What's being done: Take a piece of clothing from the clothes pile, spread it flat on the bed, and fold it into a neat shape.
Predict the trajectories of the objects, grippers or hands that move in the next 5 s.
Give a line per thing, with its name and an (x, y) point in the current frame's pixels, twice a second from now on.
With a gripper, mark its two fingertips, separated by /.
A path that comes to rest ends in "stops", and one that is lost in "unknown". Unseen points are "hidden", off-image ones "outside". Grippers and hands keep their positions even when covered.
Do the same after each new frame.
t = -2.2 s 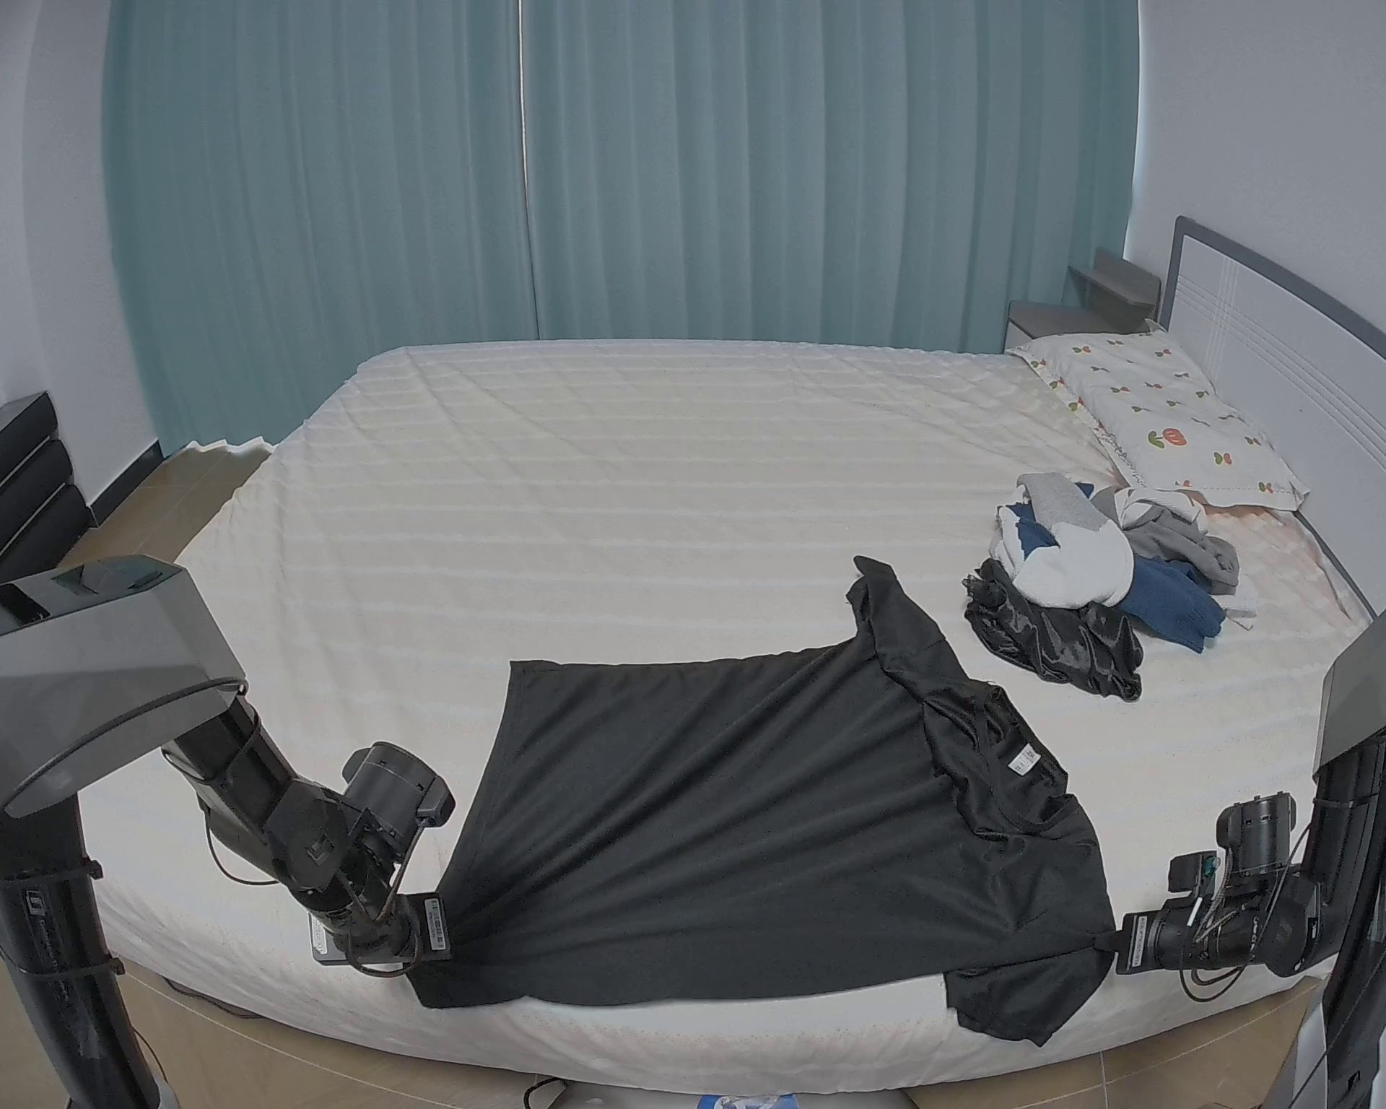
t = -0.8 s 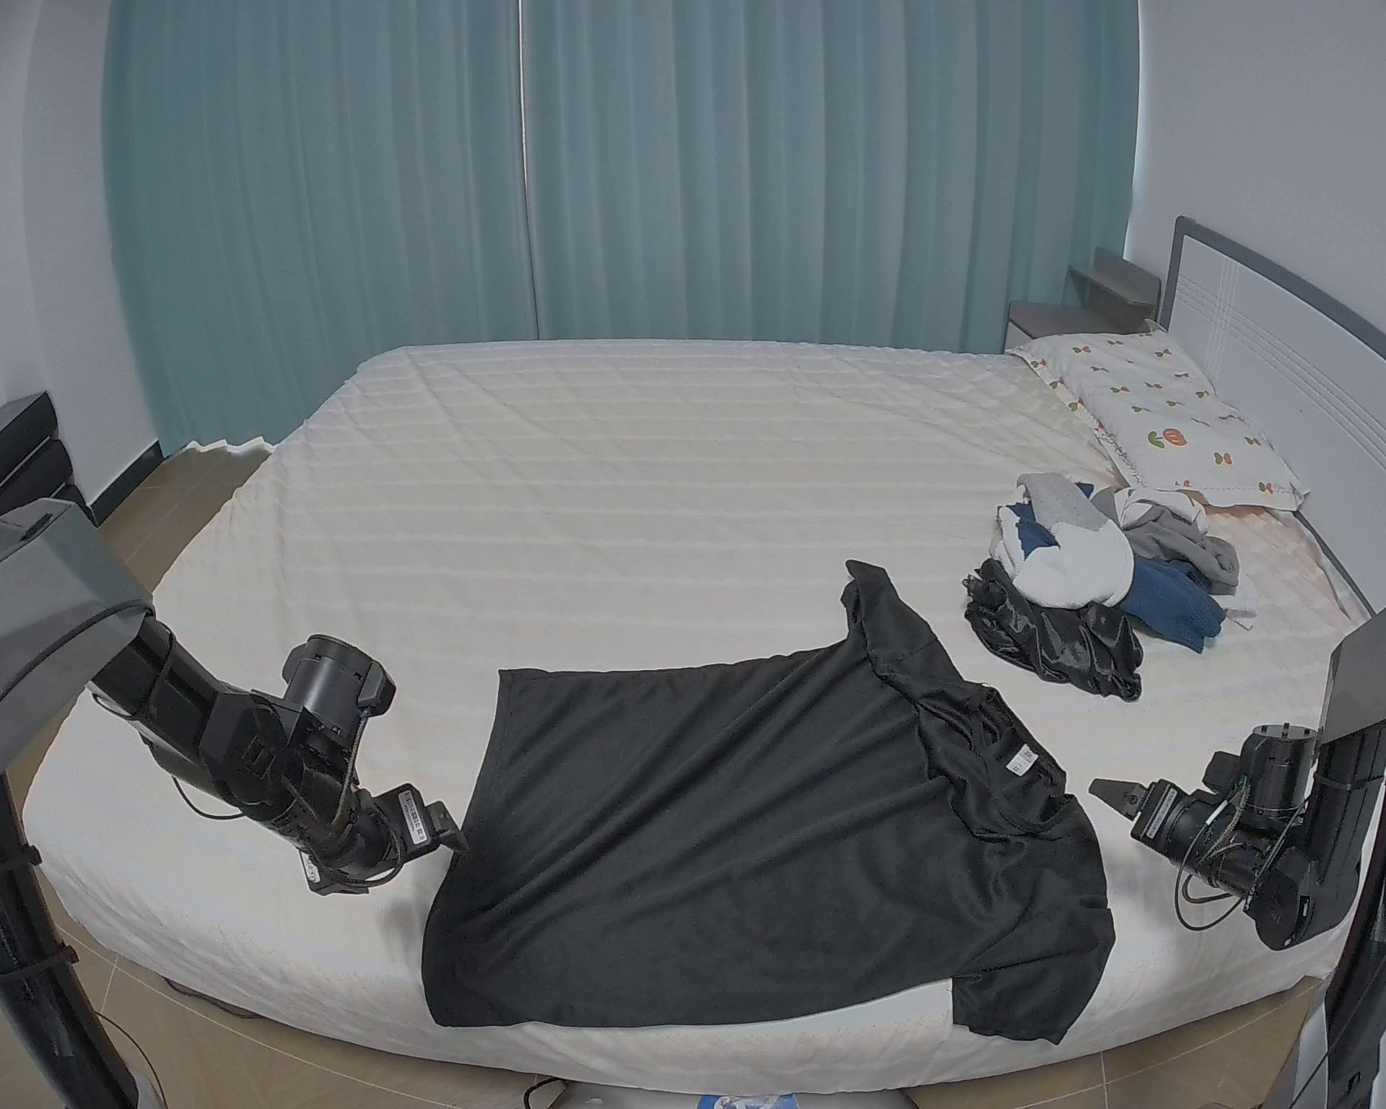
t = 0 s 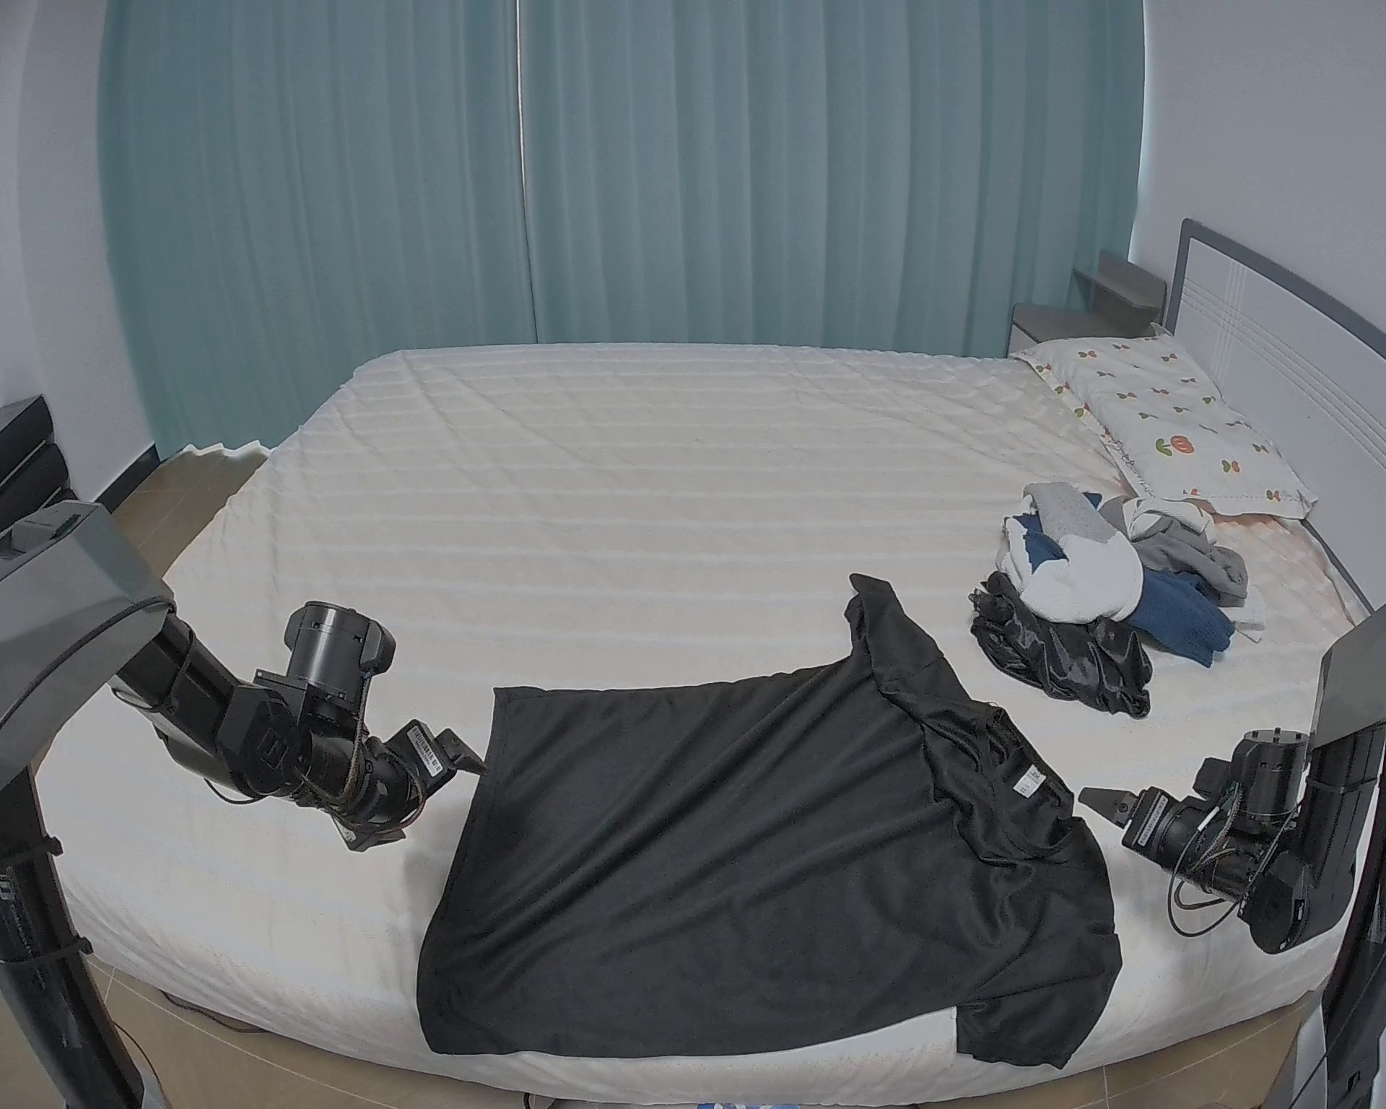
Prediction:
black T-shirt: (782, 860) (782, 860) (779, 870) (777, 877) (775, 872) (763, 863) (754, 859) (754, 850) (755, 823) (754, 801) (756, 825)
robot's left gripper: (404, 830)/(481, 768) (423, 766)/(492, 697) (453, 713)/(515, 647) (478, 713)/(537, 654) (501, 693)/(511, 684) (453, 648)/(457, 644) (448, 650)/(457, 639) (423, 716)/(472, 647) (423, 776)/(473, 701) stops
robot's right gripper: (1088, 787)/(1142, 821) (1087, 790)/(1140, 824) (1081, 792)/(1134, 827) (1075, 797)/(1129, 832) (1070, 799)/(1123, 834) (1070, 798)/(1123, 834) (1071, 793)/(1124, 830) (1071, 792)/(1123, 830) (1072, 783)/(1123, 824) (1040, 717)/(1095, 757) (952, 683)/(1017, 722)

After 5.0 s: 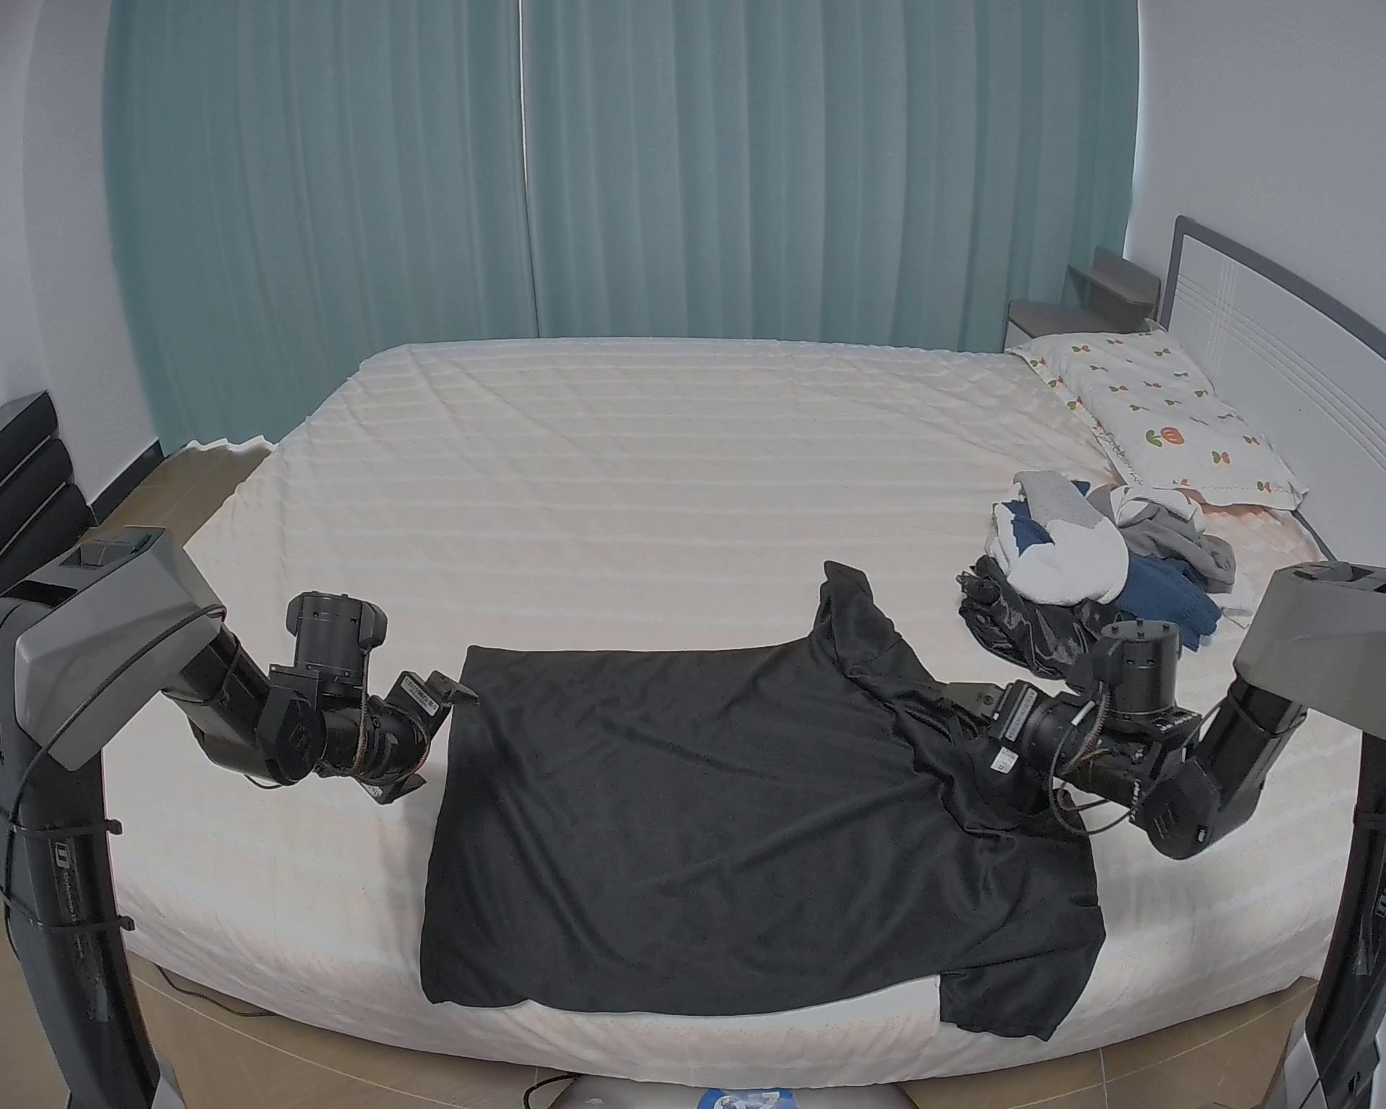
robot's right gripper: (952, 683)/(1017, 722) (872, 668)/(948, 698) (869, 688)/(952, 697) (878, 694)/(957, 717) (945, 673)/(952, 676) (1000, 659)/(1003, 661) (992, 624)/(1054, 667) (980, 617)/(1045, 660) (974, 649)/(1041, 685) (1009, 653)/(1074, 686) (994, 650)/(1057, 689)

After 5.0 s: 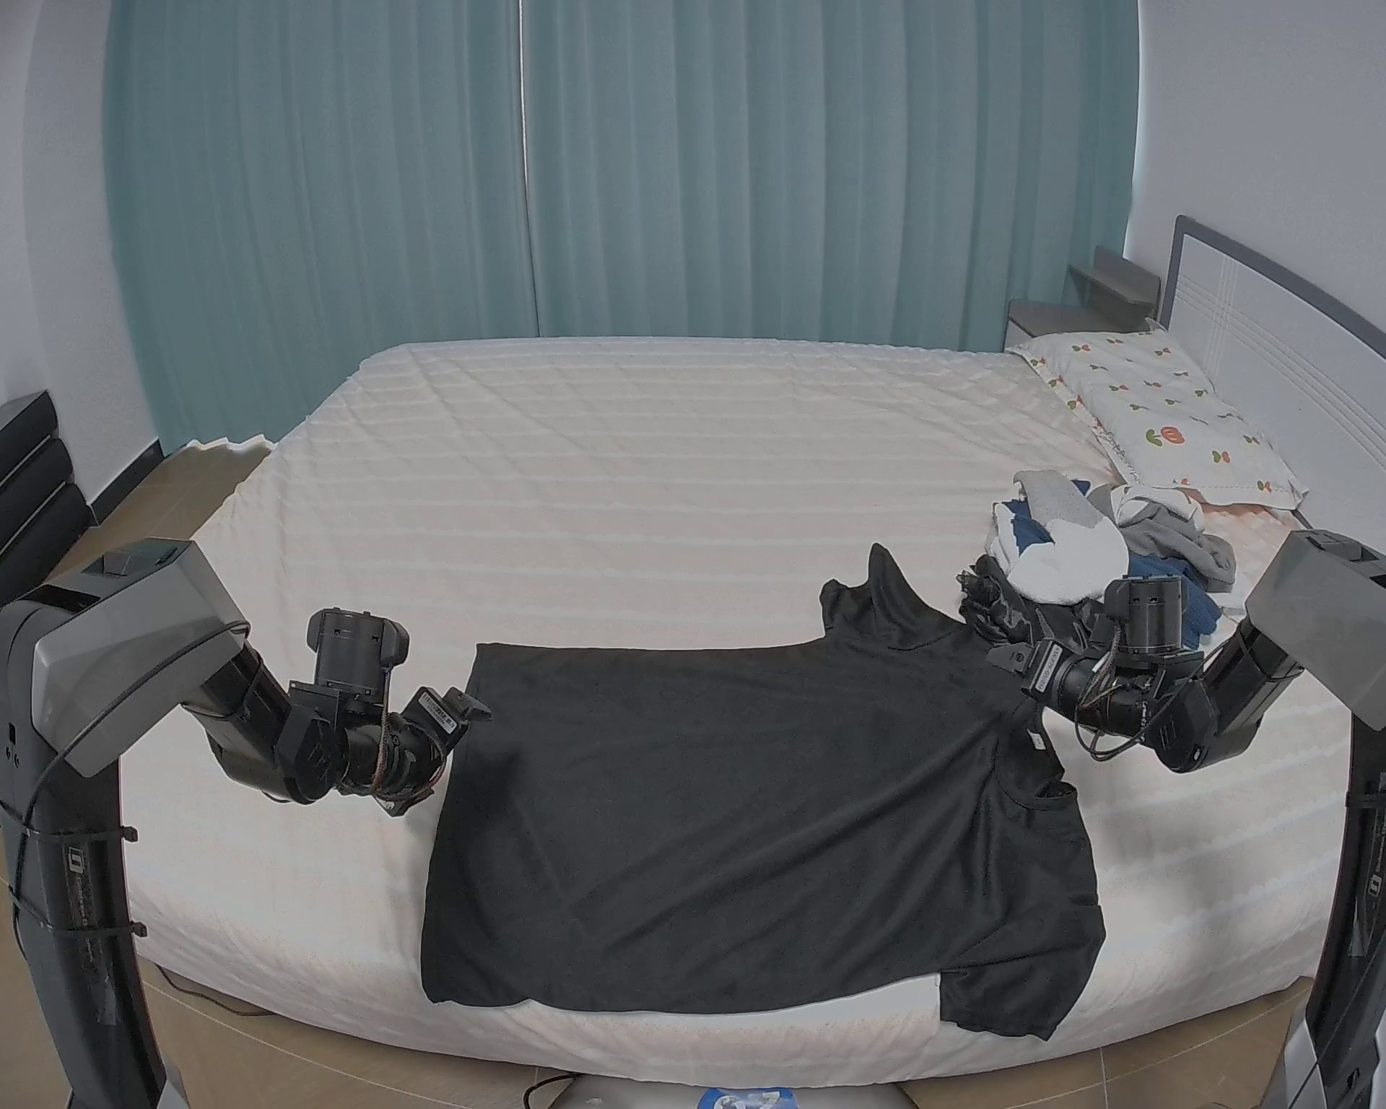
black T-shirt: (771, 812) (771, 827) (771, 843) stops
robot's left gripper: (433, 787)/(488, 715) (433, 788)/(488, 716) (433, 785)/(487, 714) (433, 788)/(488, 717) (433, 788)/(488, 717) (433, 788)/(487, 717) (433, 788)/(487, 716) (433, 782)/(486, 709) (439, 682)/(490, 610) (460, 673)/(515, 613) (478, 684)/(532, 627)
robot's right gripper: (994, 650)/(1057, 689) (943, 611)/(1010, 648) (914, 601)/(980, 631) (918, 622)/(980, 650) (926, 614)/(987, 643) (927, 623)/(987, 650) (975, 632)/(979, 634) stops

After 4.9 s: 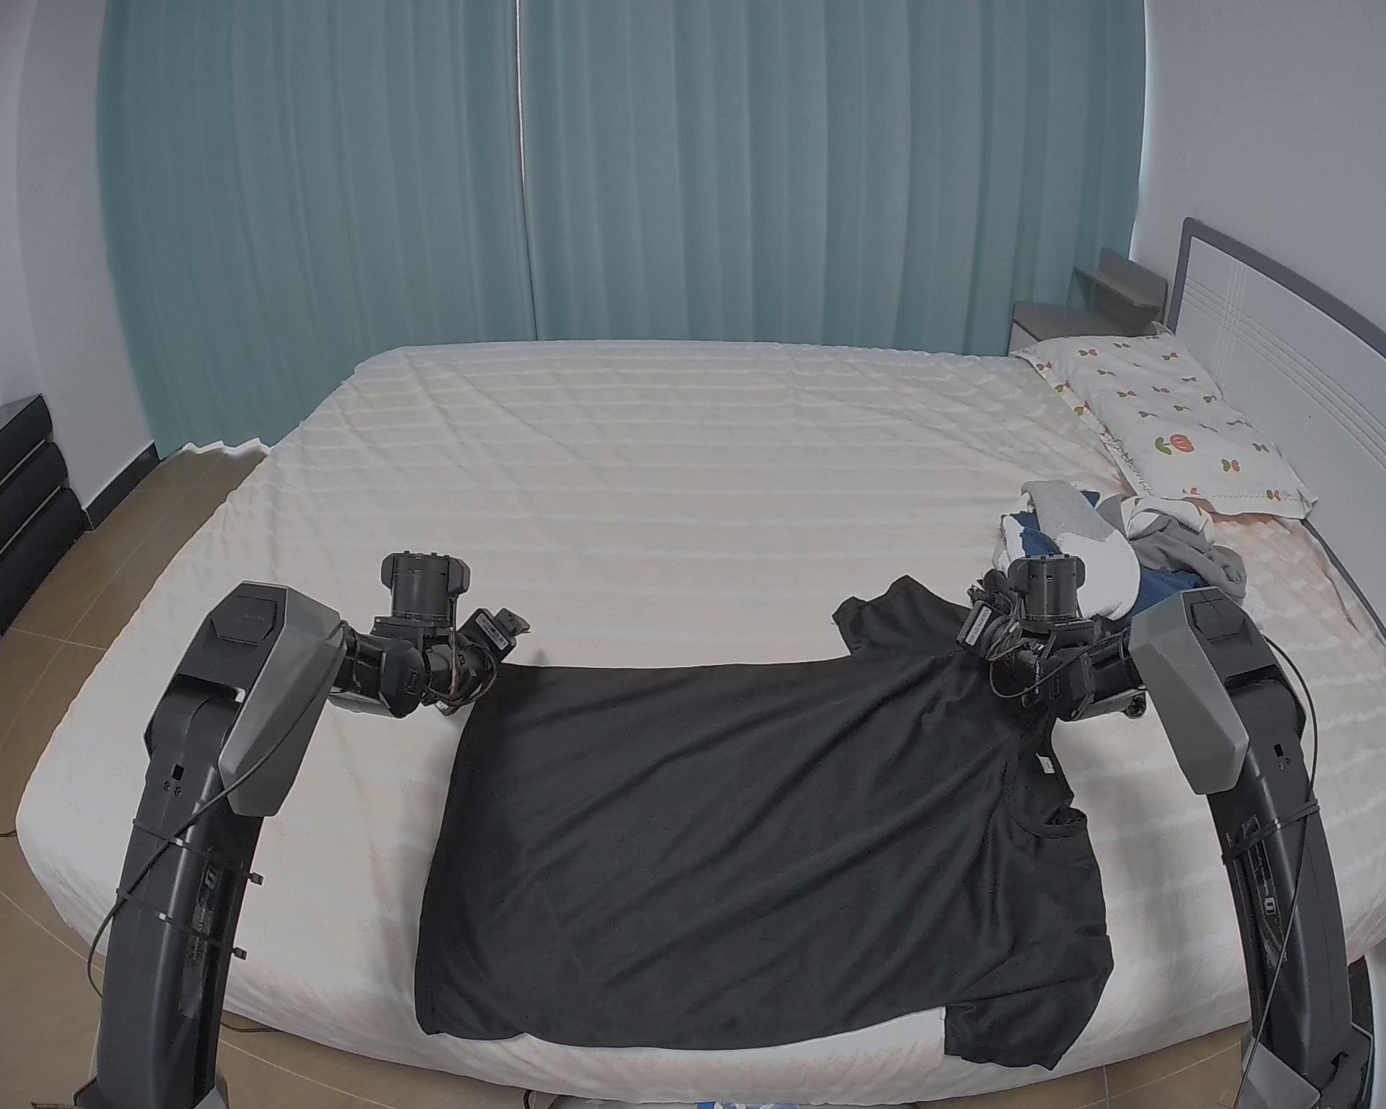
black T-shirt: (775, 838) (775, 838) (769, 825) (765, 812) (766, 812) (768, 808) (773, 809) (775, 817) (775, 817) (774, 802) (771, 765)
robot's left gripper: (474, 686)/(528, 628) (502, 663)/(508, 657) (469, 626)/(472, 622) (449, 611)/(452, 606) (456, 617)/(459, 613) (462, 610)/(465, 606) (464, 615)/(468, 609) (445, 649)/(491, 589) (422, 671)/(467, 605) (420, 772)/(473, 700) (423, 866)/(487, 801)
robot's right gripper: (981, 624)/(985, 626) (984, 623)/(987, 625) (978, 609)/(982, 612) (968, 607)/(971, 609) (968, 596)/(972, 599) (991, 570)/(995, 572) (991, 581)/(997, 584) (962, 564)/(1023, 598) (978, 597)/(1043, 631) (1018, 698)/(1085, 738) (1056, 851)/(1123, 884)

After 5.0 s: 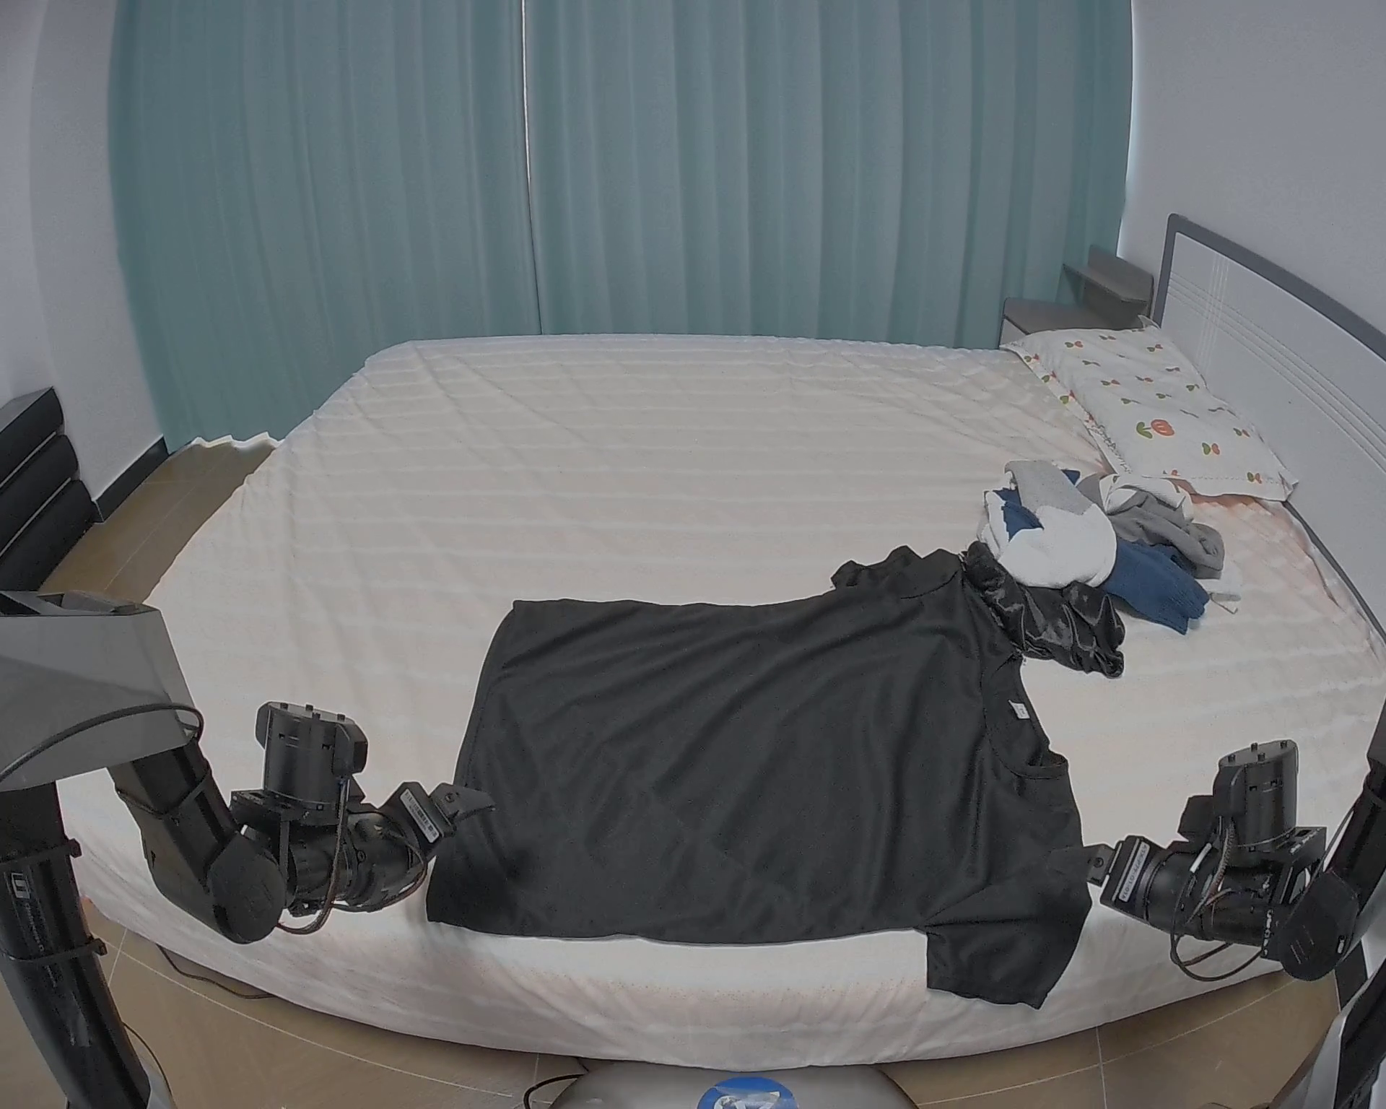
robot's left gripper: (423, 866)/(487, 801) (413, 878)/(485, 825) (441, 879)/(469, 863) (416, 904)/(421, 903) (383, 918)/(444, 900) (395, 915)/(477, 882) (409, 897)/(492, 865) (446, 900)/(474, 891) (447, 895)/(452, 893) (443, 880)/(447, 877) (434, 870)/(439, 867)
robot's right gripper: (1056, 851)/(1123, 884) (1053, 849)/(1111, 892) (1051, 864)/(1108, 909) (1053, 863)/(1109, 908) (1053, 862)/(1110, 908) (1053, 862)/(1110, 908) (1053, 862)/(1110, 907) (1054, 862)/(1110, 908) (1050, 868)/(1109, 909) (1033, 843)/(1096, 877) (1031, 827)/(1087, 865)

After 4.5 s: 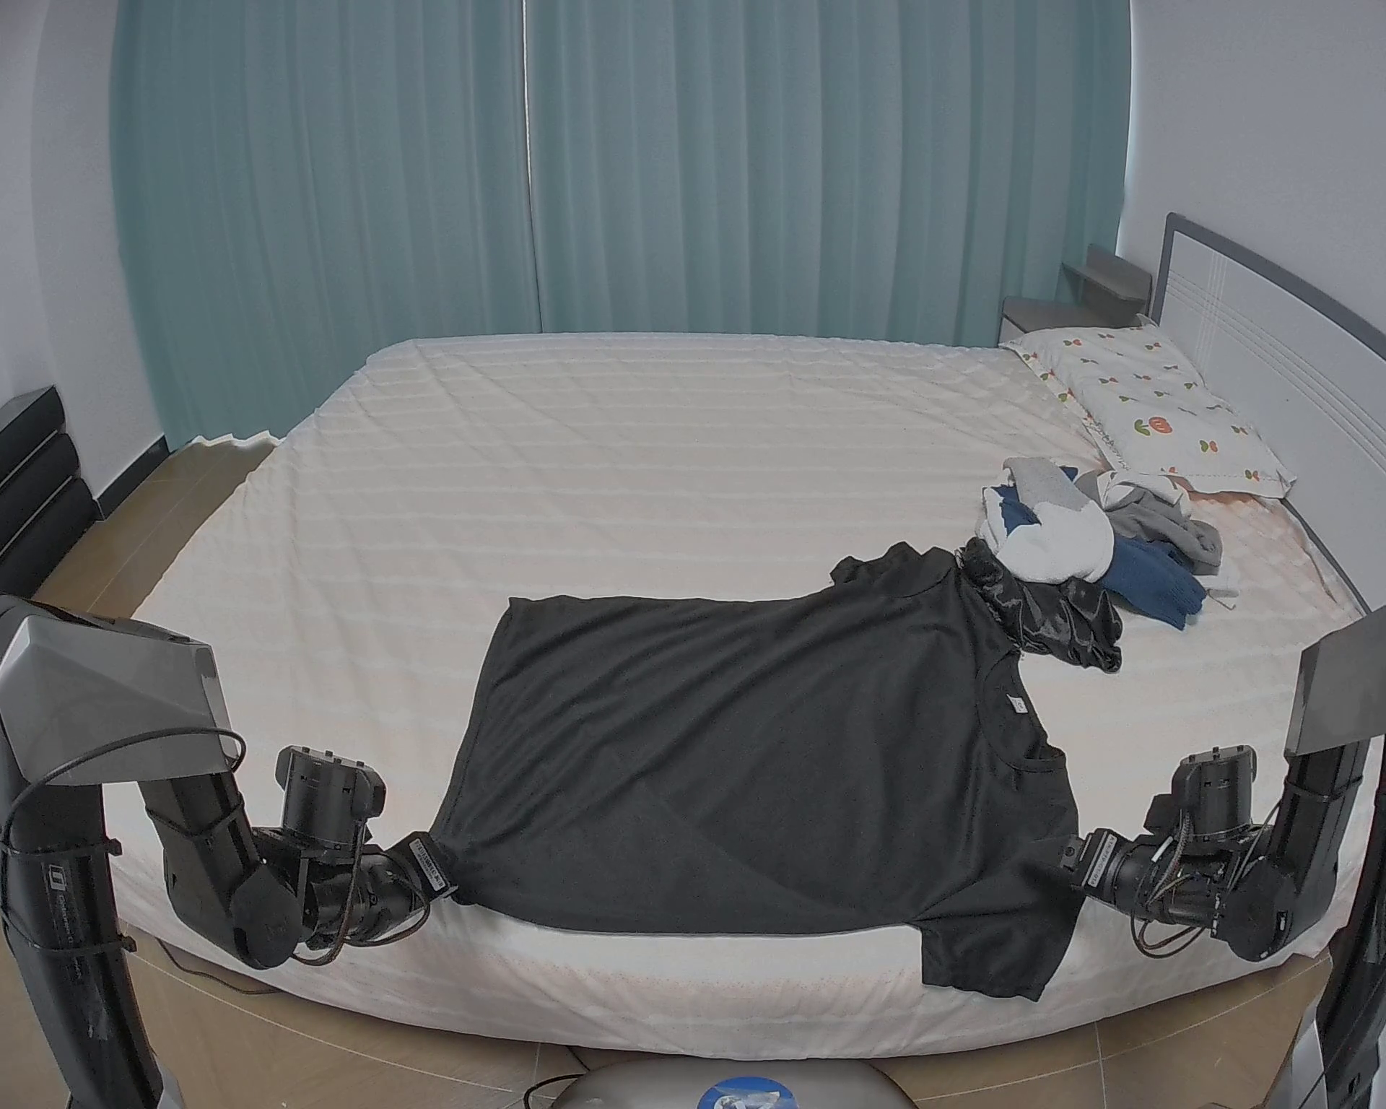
robot's left gripper: (443, 880)/(447, 877) (434, 870)/(439, 867) (431, 868)/(435, 865) (434, 870)/(438, 867) (435, 870)/(439, 867) (435, 870)/(439, 867) (435, 870)/(439, 867) (435, 869)/(439, 866) (431, 863)/(435, 860) (416, 843)/(421, 840) (401, 845)/(405, 843)
robot's right gripper: (1033, 843)/(1096, 877) (1031, 827)/(1087, 865) (1075, 808)/(1077, 811) (1074, 788)/(1077, 791) (1058, 762)/(1099, 816) (1048, 824)/(1093, 862) (1028, 849)/(1077, 878) (1044, 871)/(1047, 872) (1067, 886)/(1070, 887) (1103, 861)/(1105, 862) (1104, 885)/(1106, 886)

